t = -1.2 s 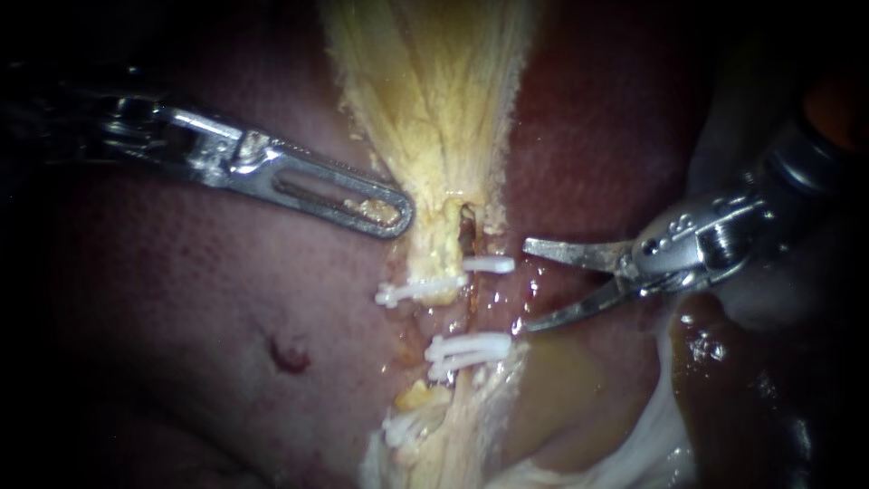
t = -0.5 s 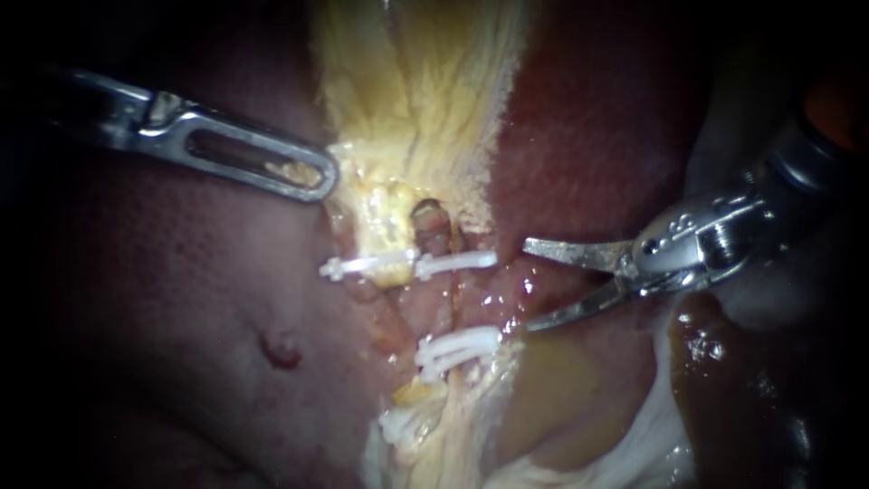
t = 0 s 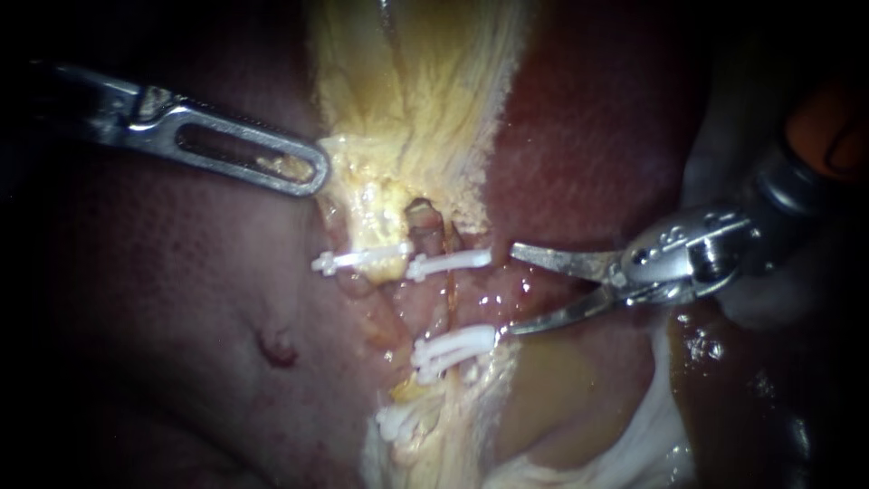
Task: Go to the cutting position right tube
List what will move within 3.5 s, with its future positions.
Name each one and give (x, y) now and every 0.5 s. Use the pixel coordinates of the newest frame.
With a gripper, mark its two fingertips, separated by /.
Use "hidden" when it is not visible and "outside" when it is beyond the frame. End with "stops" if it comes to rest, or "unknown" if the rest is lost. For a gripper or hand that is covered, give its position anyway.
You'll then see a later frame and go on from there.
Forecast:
thin tube with white clips: (449, 300) (449, 300) (448, 300) (438, 301) (426, 302) (426, 302) (427, 311) (429, 316)
right gripper: (512, 250)/(506, 331) (476, 265)/(471, 337) (439, 281)/(436, 343) (403, 291)/(411, 350) (368, 299)/(388, 359) (341, 303)/(364, 361) (337, 315)/(358, 375) (337, 323)/(358, 387)

